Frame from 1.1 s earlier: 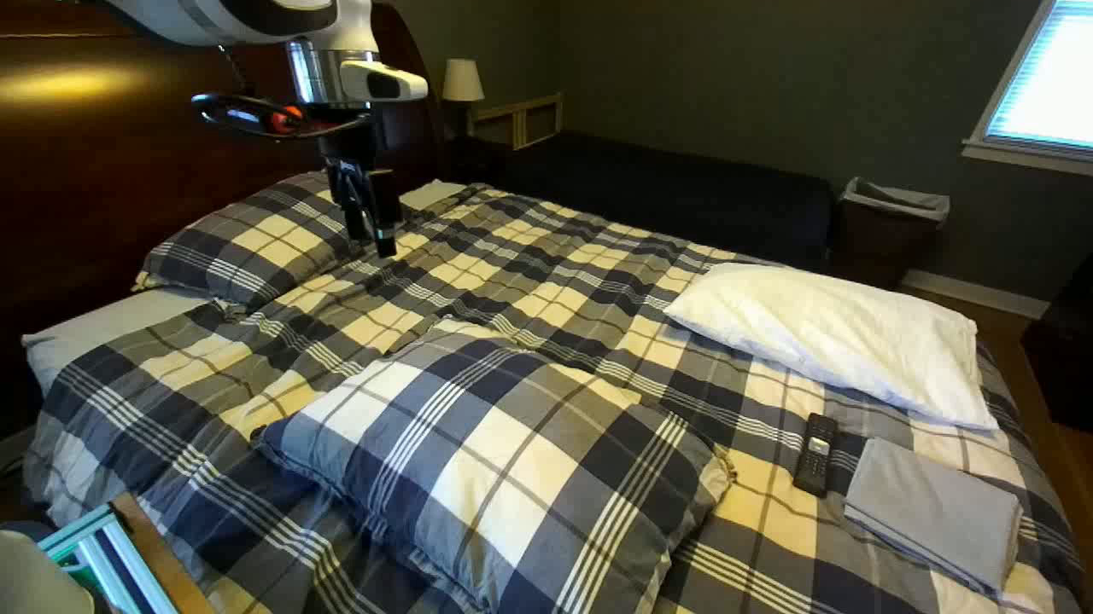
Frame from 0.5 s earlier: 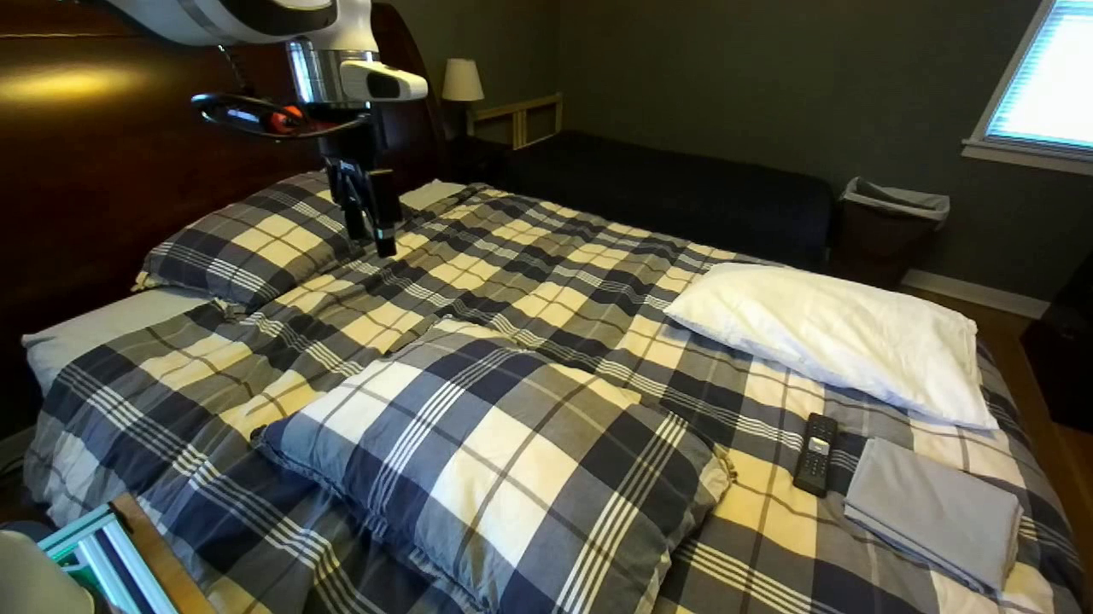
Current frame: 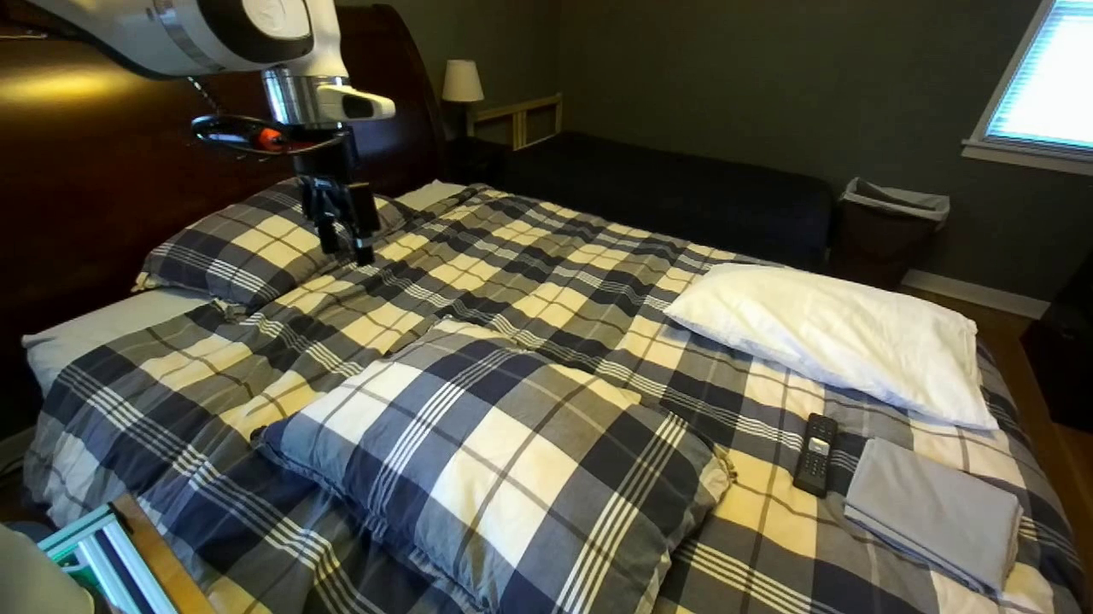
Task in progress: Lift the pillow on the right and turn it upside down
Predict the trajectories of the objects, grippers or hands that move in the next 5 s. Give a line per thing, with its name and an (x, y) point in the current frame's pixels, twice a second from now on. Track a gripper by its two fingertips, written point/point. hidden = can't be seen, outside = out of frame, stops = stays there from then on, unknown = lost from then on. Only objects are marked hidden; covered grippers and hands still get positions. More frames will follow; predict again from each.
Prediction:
plaid pillow: (499, 466) (499, 466) (499, 466) (499, 466) (499, 466) (499, 466) (488, 456) (471, 440) (455, 425) (400, 372) (357, 329)
gripper: (369, 263)/(336, 253) (359, 293)/(328, 301) (392, 316)/(365, 323) (404, 331)/(378, 333) (411, 346)/(386, 348) (414, 366)/(391, 368) (410, 371)/(400, 372) (391, 350)/(390, 350) (366, 299)/(364, 299) (329, 219)/(327, 218) (299, 153)/(297, 152)

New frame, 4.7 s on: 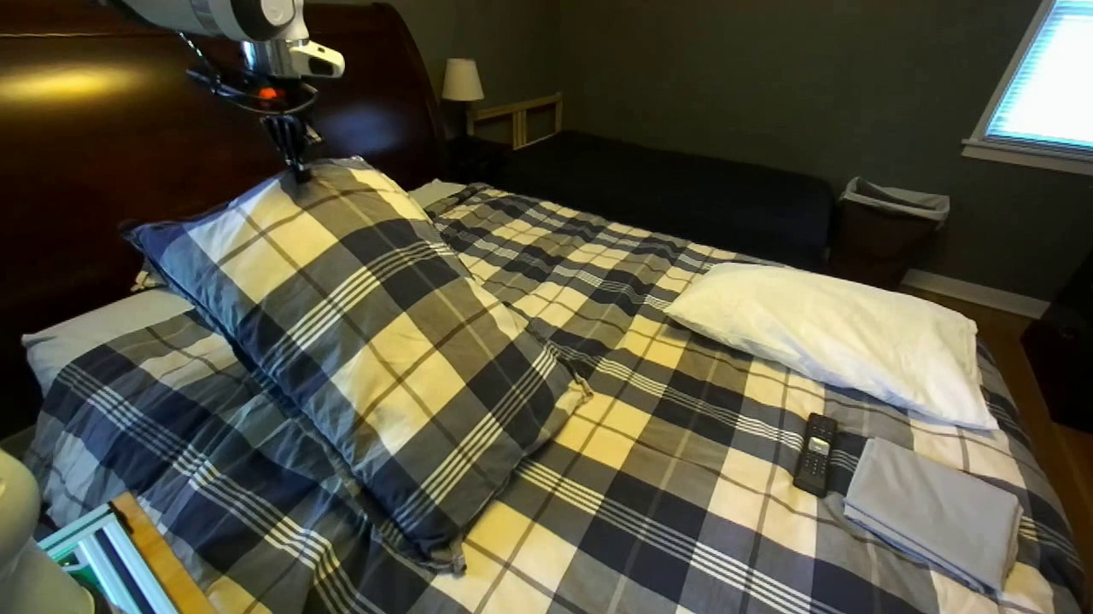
plaid pillow: (367, 341) (349, 318) (348, 317) (363, 309) (386, 301) (410, 293) (446, 293) (515, 295) (562, 319) (616, 409) (671, 500)
gripper: (307, 182)/(305, 181) (304, 149)/(302, 148) (306, 155)/(304, 154) (363, 141)/(361, 141) (457, 119)/(455, 119) (473, 123)/(471, 123) (527, 157)/(525, 157) (629, 158)/(627, 159) (670, 203)/(668, 203) (732, 196)/(717, 199) (774, 101)/(725, 120)

